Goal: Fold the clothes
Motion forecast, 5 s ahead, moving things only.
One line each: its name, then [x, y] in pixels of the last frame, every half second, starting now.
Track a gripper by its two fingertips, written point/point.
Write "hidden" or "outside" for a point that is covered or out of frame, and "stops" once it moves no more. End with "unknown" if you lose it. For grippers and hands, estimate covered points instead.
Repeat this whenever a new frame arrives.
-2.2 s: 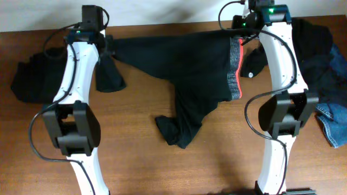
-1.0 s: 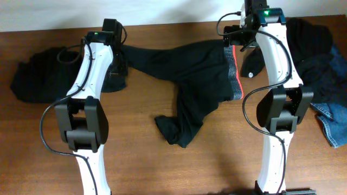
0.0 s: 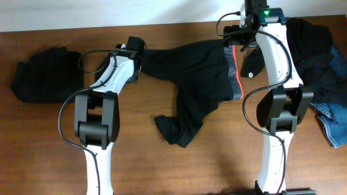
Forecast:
black leggings with grey and red waistband: [186, 80] [185, 79] [184, 80] [184, 80] [184, 80] [184, 80] [184, 80] [183, 81] [186, 83] [190, 85] [191, 85]
robot's left gripper: [116, 78]/[121, 78] [81, 52]/[86, 51] [74, 64]/[99, 62] [99, 58]/[129, 57] [112, 77]/[142, 76] [121, 106]/[149, 106] [138, 110]/[165, 115] [138, 106]/[164, 112] [138, 106]/[164, 112] [136, 109]/[163, 115] [134, 113]/[161, 119]
robot's right gripper: [225, 42]/[249, 43] [225, 42]/[249, 43] [225, 46]/[249, 47] [244, 53]/[269, 58] [260, 54]/[288, 61] [244, 76]/[268, 82] [234, 88]/[249, 91] [234, 93]/[237, 93] [245, 101]/[245, 101] [257, 93]/[257, 93] [251, 93]/[272, 100]

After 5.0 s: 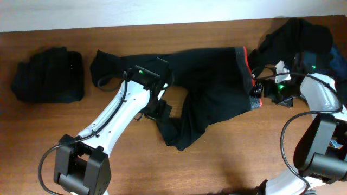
robot's left gripper: [134, 113]/[161, 119] [155, 125]/[177, 139] [161, 129]/[174, 138] [168, 133]/[168, 133] [143, 100]/[143, 100] [102, 105]/[102, 105] [80, 105]/[80, 105] [76, 103]/[76, 103] [81, 114]/[81, 114] [71, 113]/[71, 113] [71, 127]/[68, 114]

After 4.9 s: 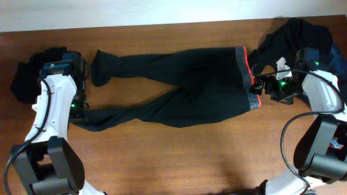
robot's left gripper: [71, 121]/[70, 120] [59, 123]/[70, 102] [92, 103]/[108, 100] [107, 121]/[133, 121] [107, 120]/[131, 120] [119, 126]/[119, 126] [113, 100]/[113, 100] [102, 101]/[102, 101] [117, 109]/[117, 109] [102, 103]/[119, 99] [116, 104]/[143, 104]

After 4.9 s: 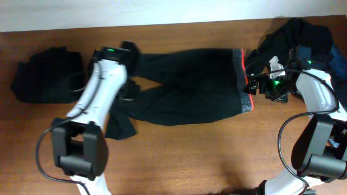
robot's left gripper: [103, 105]/[130, 102] [124, 122]/[147, 127] [119, 132]/[134, 132] [122, 132]/[131, 131] [126, 123]/[126, 123] [81, 105]/[81, 105] [50, 116]/[72, 98] [61, 119]/[83, 100] [85, 127]/[108, 111] [88, 124]/[111, 110] [88, 124]/[111, 110]
robot's right gripper: [245, 90]/[265, 96] [245, 90]/[265, 96] [245, 90]/[265, 96] [244, 91]/[265, 97] [244, 91]/[265, 97] [244, 91]/[265, 97] [244, 91]/[265, 97] [248, 91]/[269, 96] [243, 96]/[262, 98] [242, 102]/[250, 103] [253, 103]/[253, 103]

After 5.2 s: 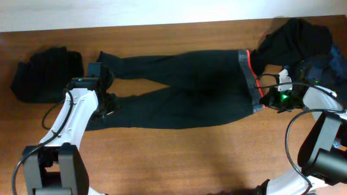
robot's left gripper: [88, 124]/[111, 110] [88, 124]/[111, 110] [87, 88]/[112, 77] [98, 88]/[121, 85] [108, 79]/[108, 79] [79, 71]/[79, 71] [75, 66]/[75, 66] [73, 53]/[73, 53] [58, 67]/[82, 58] [64, 67]/[91, 59] [74, 91]/[101, 79]
robot's right gripper: [261, 101]/[261, 101] [267, 99]/[275, 103] [262, 59]/[282, 63] [249, 60]/[270, 61] [249, 60]/[271, 61] [249, 61]/[270, 62] [249, 61]/[270, 62] [249, 62]/[270, 63] [249, 62]/[272, 63] [252, 69]/[276, 72] [271, 81]/[295, 89]

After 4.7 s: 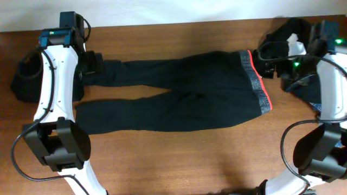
robot's left gripper: [71, 81]/[99, 72] [77, 97]/[105, 85] [94, 127]/[118, 114] [83, 137]/[104, 119] [77, 130]/[96, 113] [71, 135]/[90, 117] [74, 130]/[90, 115] [92, 132]/[97, 126] [93, 131]/[96, 128] [95, 130]/[95, 130] [94, 133]/[94, 133]
robot's right gripper: [261, 74]/[285, 79] [271, 81]/[295, 89] [264, 92]/[287, 100] [260, 94]/[282, 101] [254, 96]/[274, 101] [252, 98]/[272, 102] [252, 98]/[272, 102] [256, 99]/[267, 101] [259, 98]/[274, 101] [258, 106]/[267, 109] [261, 108]/[261, 108]

